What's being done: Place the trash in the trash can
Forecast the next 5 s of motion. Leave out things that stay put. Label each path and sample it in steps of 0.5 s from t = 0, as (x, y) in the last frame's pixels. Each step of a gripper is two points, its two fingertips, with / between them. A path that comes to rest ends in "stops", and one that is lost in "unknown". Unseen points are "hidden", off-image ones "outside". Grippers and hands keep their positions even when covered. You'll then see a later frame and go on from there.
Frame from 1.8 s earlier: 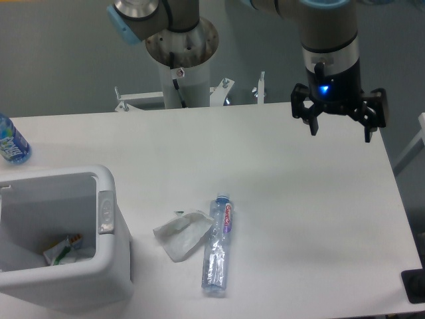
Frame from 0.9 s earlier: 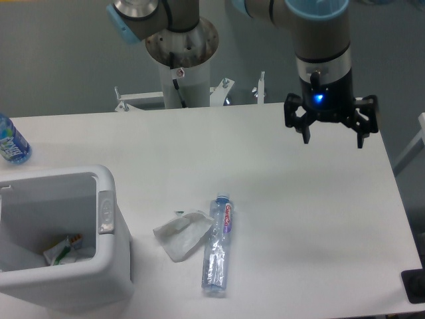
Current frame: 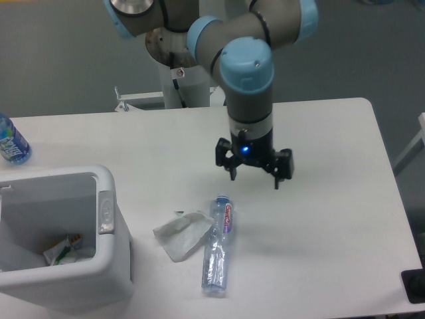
crumpled white plastic wrapper: (183, 235) (183, 235) (183, 235) (183, 235) (185, 232) (189, 226) (199, 221) (181, 210) (114, 206) (78, 220) (81, 240)
gripper: (274, 186)/(234, 178) (232, 210)/(197, 197) (194, 226)/(163, 209) (185, 233)/(160, 219) (172, 226)/(172, 226) (170, 222)/(170, 222) (182, 219)/(182, 219) (176, 200)/(176, 200) (92, 187)/(92, 187) (72, 199)/(14, 176) (102, 201)/(43, 180)

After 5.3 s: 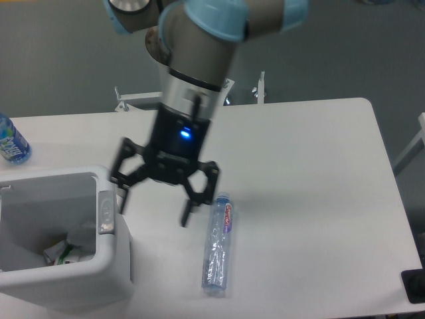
clear plastic bottle with red label: (218, 245) (218, 245) (218, 245) (218, 245) (218, 245) (218, 245) (218, 245) (218, 245) (219, 245) (222, 244) (232, 243)
gripper: (184, 222)/(129, 211) (251, 252)/(202, 247) (262, 270)/(220, 264) (251, 275)/(211, 269) (233, 282)/(195, 274) (231, 282)/(194, 275) (232, 282)/(196, 275) (230, 281)/(203, 276) (231, 281)/(206, 276) (236, 280)/(212, 275) (249, 282)/(222, 278)

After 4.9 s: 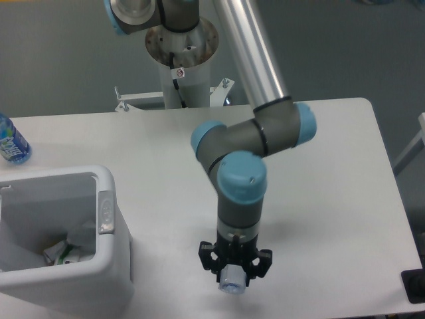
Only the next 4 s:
clear plastic bottle with red label: (230, 243) (241, 251) (205, 250) (138, 237) (53, 223) (35, 239) (40, 244) (46, 249) (50, 253)
gripper: (248, 281)/(222, 277) (268, 287)/(235, 286) (252, 288)/(212, 286) (157, 278)/(109, 270) (61, 255)/(11, 241) (30, 276)/outside (55, 274)/outside (142, 264)/(78, 252) (276, 236)/(216, 242)

